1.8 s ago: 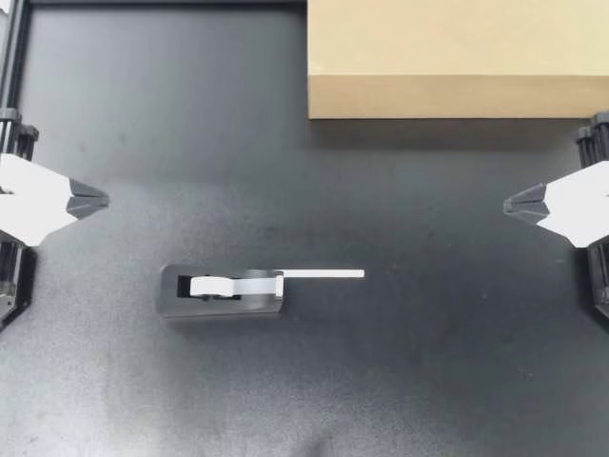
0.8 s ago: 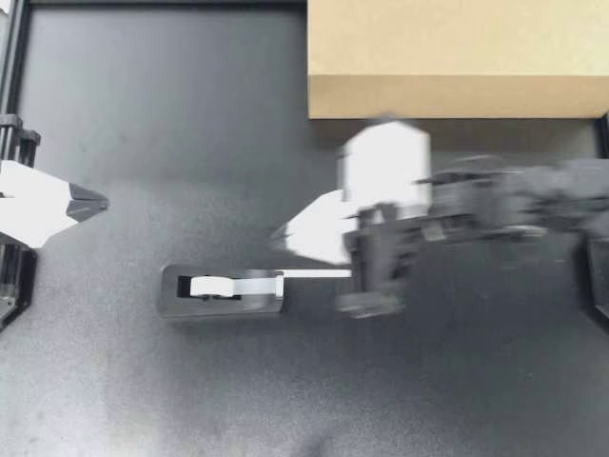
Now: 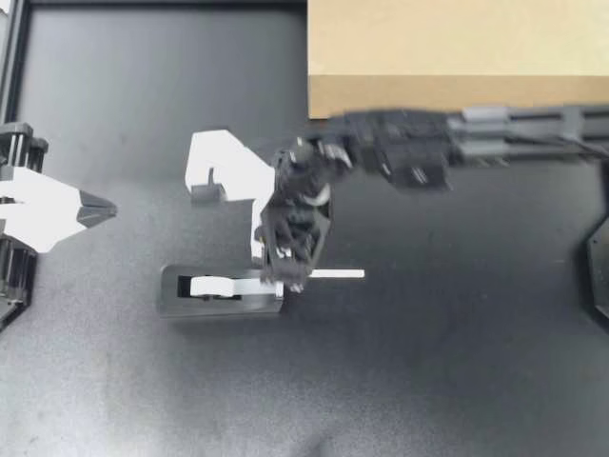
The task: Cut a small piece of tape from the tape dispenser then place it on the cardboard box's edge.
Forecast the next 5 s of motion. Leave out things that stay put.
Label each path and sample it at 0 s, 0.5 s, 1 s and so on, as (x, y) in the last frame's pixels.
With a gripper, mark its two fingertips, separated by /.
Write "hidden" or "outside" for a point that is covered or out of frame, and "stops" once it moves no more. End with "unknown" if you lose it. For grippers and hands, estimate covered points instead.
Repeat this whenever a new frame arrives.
small piece of translucent tape: (258, 286) (258, 286) (258, 286) (258, 286) (258, 286) (267, 287) (289, 287) (303, 286) (309, 283) (314, 257) (302, 222)
robot's left gripper: (101, 210)/(101, 210) (103, 212)/(103, 212) (107, 216)/(107, 216) (107, 217)/(107, 217) (107, 217)/(107, 217) (108, 217)/(108, 217) (107, 217)/(107, 217) (107, 217)/(107, 217) (108, 219)/(108, 219) (119, 221)/(119, 221) (183, 218)/(183, 232)
robot's right gripper: (258, 255)/(258, 255) (251, 269)/(251, 266) (250, 283)/(255, 259) (255, 295)/(260, 273) (254, 286)/(255, 279) (248, 278)/(249, 276) (277, 283)/(277, 281) (299, 287)/(300, 285) (302, 280)/(302, 278) (308, 264)/(308, 262) (316, 226)/(316, 224)

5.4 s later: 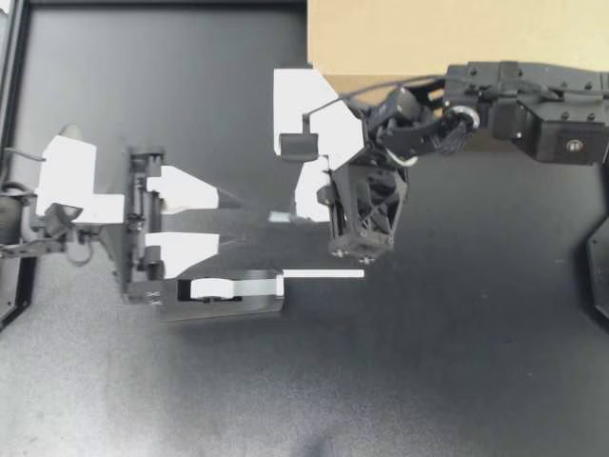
small piece of translucent tape: (288, 218) (269, 213) (261, 214) (260, 216) (265, 203) (289, 135) (313, 67) (315, 66) (313, 66) stops
robot's left gripper: (226, 202)/(226, 243) (242, 199)/(243, 239) (242, 214)/(243, 222) (242, 217)/(242, 218) (242, 217)/(242, 218) (267, 104)/(267, 104) (291, 69)/(292, 68) (293, 65)/(294, 64) (292, 68)/(292, 68) stops
robot's right gripper: (298, 215)/(297, 212) (273, 210)/(272, 207) (269, 214)/(269, 210) (270, 220)/(269, 207) (279, 224)/(279, 186) (333, 147)/(340, 109) (352, 77)/(356, 68) (335, 73)/(336, 71) (326, 65)/(326, 64) (321, 59)/(322, 57) (312, 53)/(313, 52)

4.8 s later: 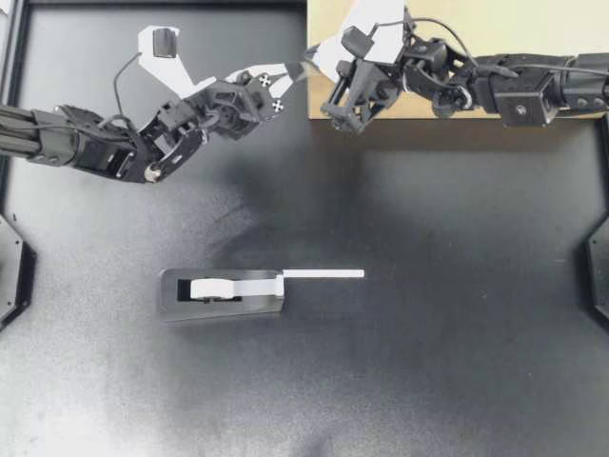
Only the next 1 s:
robot's left gripper: (291, 69)/(292, 69) (284, 69)/(299, 66) (263, 93)/(278, 98)
robot's right gripper: (313, 54)/(314, 53) (312, 52)/(313, 51) (313, 41)/(314, 40)

